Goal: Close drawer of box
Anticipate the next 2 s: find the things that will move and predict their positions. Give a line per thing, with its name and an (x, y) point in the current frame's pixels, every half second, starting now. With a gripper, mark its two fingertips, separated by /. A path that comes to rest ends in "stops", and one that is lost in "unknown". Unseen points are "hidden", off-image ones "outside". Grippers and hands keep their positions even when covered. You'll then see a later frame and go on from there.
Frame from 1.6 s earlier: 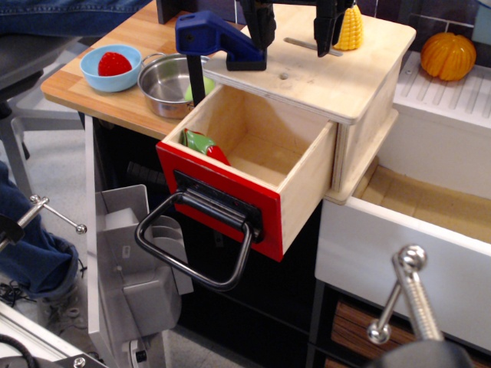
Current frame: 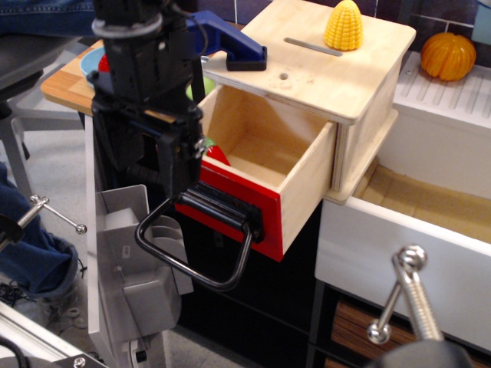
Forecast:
wooden drawer with red front: (244, 175) (244, 175) (250, 167) (267, 144) (284, 123)
black robot gripper: (121, 169)/(175, 196) (150, 196)/(203, 226) (174, 200)/(227, 229) (194, 166)/(249, 189) (214, 139)/(271, 159)

